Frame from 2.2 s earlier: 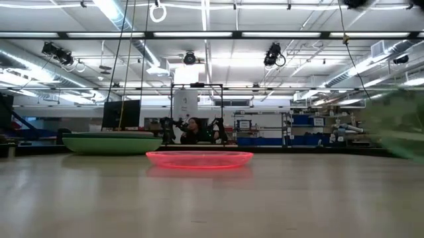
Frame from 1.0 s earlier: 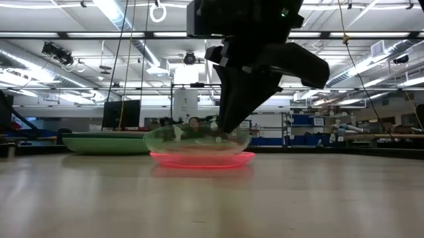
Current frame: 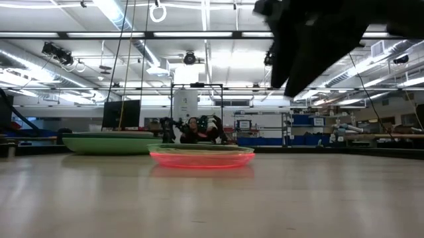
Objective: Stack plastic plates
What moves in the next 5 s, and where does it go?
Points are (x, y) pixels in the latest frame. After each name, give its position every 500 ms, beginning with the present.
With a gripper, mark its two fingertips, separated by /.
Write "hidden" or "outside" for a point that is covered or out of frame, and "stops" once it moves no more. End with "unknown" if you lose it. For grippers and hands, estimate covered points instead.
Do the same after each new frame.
translucent blue plate: hidden hidden hidden hidden (48, 100) (172, 106) (204, 129) (202, 146) (204, 154) (205, 155) (196, 155)
robot's left gripper: outside outside outside outside outside (165, 71)/(165, 71) (198, 126)/(198, 126) (177, 113)/(170, 117) (186, 148)/(181, 159) (201, 161)/(199, 168) (199, 163)/(199, 165)
robot's right gripper: (288, 99)/(275, 91) (323, 14)/(310, 14) (354, 61)/(342, 56) (385, 70)/(370, 63) (399, 41)/(382, 39) (418, 40)/(397, 40) outside outside outside outside/(420, 49) (383, 49)/(364, 51)

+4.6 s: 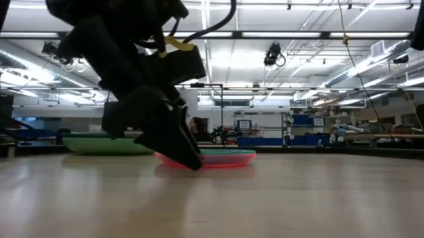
translucent pink plate: (205, 159) (193, 157) (143, 95) (133, 115) (123, 136) stops
translucent green plate: (205, 157) (193, 156) (143, 93) (133, 114) (123, 135) stops
translucent blue plate: (205, 155) (193, 155) (143, 92) (133, 113) (123, 134) stops
robot's left gripper: (200, 163)/(198, 170) (198, 161)/(198, 161) (156, 90)/(156, 90) (136, 123)/(136, 123) (134, 131)/(135, 132) (132, 109)/(138, 111) (145, 68)/(146, 60) (125, 18)/(123, 15) (102, 3)/(102, 3) (102, 17)/(102, 16) (101, 38)/(101, 37)
robot's right gripper: outside/(417, 51) (362, 39)/(346, 40) (331, 17)/(322, 20) (290, 31)/(287, 34) (234, 35)/(235, 40) (213, 56)/(215, 60) (253, 48)/(252, 53) (302, 26)/(300, 31) (340, 23)/(340, 23) (337, 28)/(337, 28) (328, 60)/(328, 60)

